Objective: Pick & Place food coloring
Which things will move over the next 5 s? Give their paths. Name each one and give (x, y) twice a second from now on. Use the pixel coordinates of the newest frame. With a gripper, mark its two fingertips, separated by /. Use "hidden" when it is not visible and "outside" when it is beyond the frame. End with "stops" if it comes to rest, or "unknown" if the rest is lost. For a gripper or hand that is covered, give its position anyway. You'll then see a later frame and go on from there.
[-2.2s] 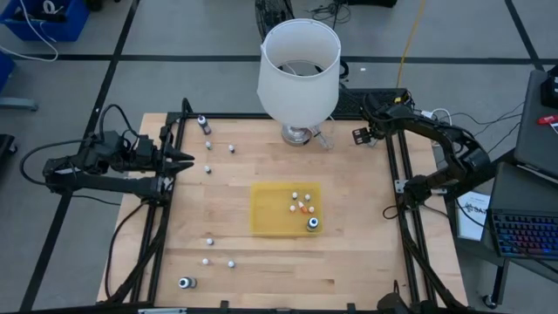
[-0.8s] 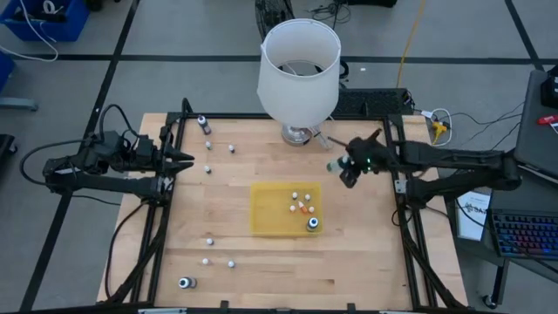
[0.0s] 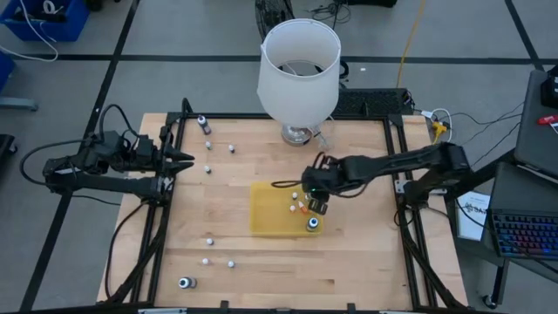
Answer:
robot's left gripper: (196, 160)/(196, 164) (196, 160)/(196, 164) (196, 160)/(196, 164) (196, 160)/(196, 164) (196, 160)/(196, 164) (196, 160)/(196, 164) (196, 160)/(196, 164) (196, 160)/(196, 164) (196, 160)/(196, 164) (196, 160)/(196, 164) (203, 150)/(203, 155)
robot's right gripper: (314, 190)/(317, 183) (316, 192)/(318, 185) (317, 190)/(319, 184) (315, 197)/(320, 185) (323, 191)/(328, 178) (352, 178)/(354, 165) (343, 177)/(348, 168) (342, 187)/(343, 175) (345, 191)/(345, 178) stops

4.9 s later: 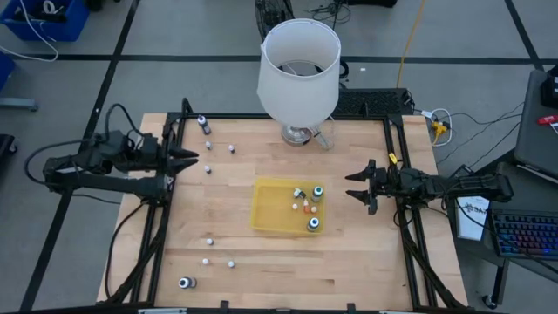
robot's left gripper: (201, 155)/(201, 160) (186, 107)/(190, 109) (162, 102)/(166, 103) (207, 121)/(210, 123) (255, 182)/(254, 185) (268, 190)/(268, 193) (255, 120)/(255, 120) (221, 100)/(221, 100) (216, 107)/(225, 107) (197, 104)/(212, 108) (198, 121)/(211, 125)

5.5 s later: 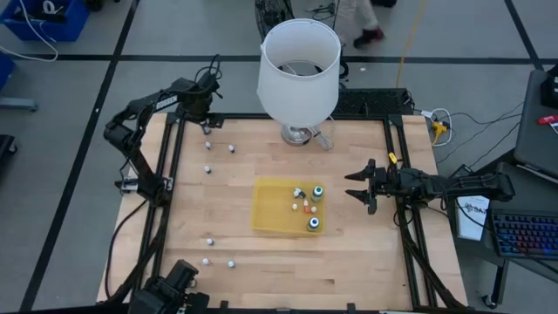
large purple food coloring bottle: (204, 125) (204, 125) (205, 126) (207, 128) (211, 135) (215, 142) hidden hidden hidden hidden (263, 188)
robot's left gripper: (199, 123)/(211, 127) (198, 122)/(211, 126) (198, 123)/(211, 127) (200, 122)/(210, 125) (201, 122)/(207, 125) (220, 129)/(225, 135) (256, 160)/(259, 168) (265, 178)/(267, 186) (265, 184)/(268, 192) (263, 176)/(268, 189) (247, 159)/(252, 172)

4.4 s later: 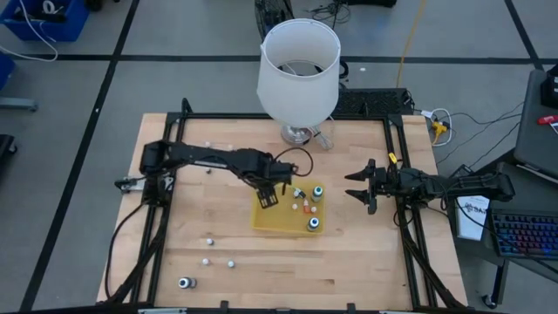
robot's left gripper: (264, 179)/(267, 190) (254, 163)/(259, 176) (226, 136)/(236, 147) (223, 142)/(233, 150) (226, 144)/(235, 152) (228, 146)/(237, 154) (228, 145)/(237, 153) stops

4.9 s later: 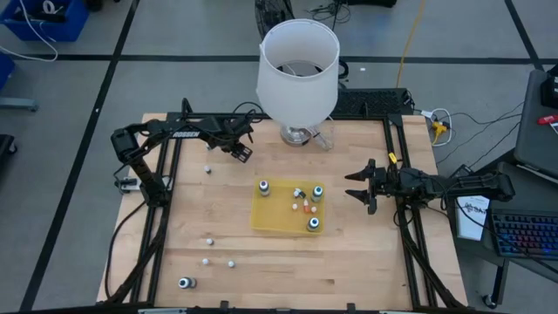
robot's left gripper: (232, 144)/(239, 149) (233, 145)/(239, 150) (233, 148)/(240, 152) (232, 148)/(239, 153) (232, 147)/(238, 152) (232, 147)/(238, 152) (232, 147)/(238, 152) (232, 147)/(238, 151) (234, 148)/(236, 150) (235, 153)/(237, 155) (250, 177)/(252, 179)

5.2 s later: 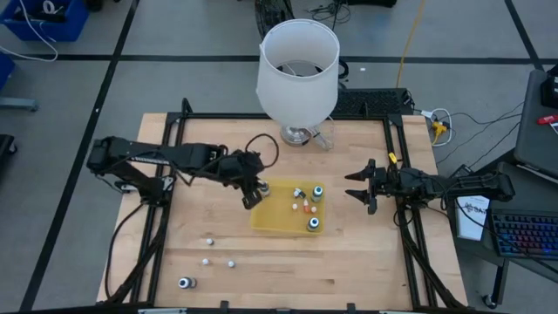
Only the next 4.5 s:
robot's left gripper: (262, 182)/(263, 184) (287, 191)/(287, 194) (285, 195)/(285, 198) (285, 195)/(286, 198) (287, 199)/(287, 204) (287, 198)/(288, 203) (286, 196)/(288, 203) (278, 184)/(280, 192) (231, 165)/(237, 172) (206, 168)/(213, 172)

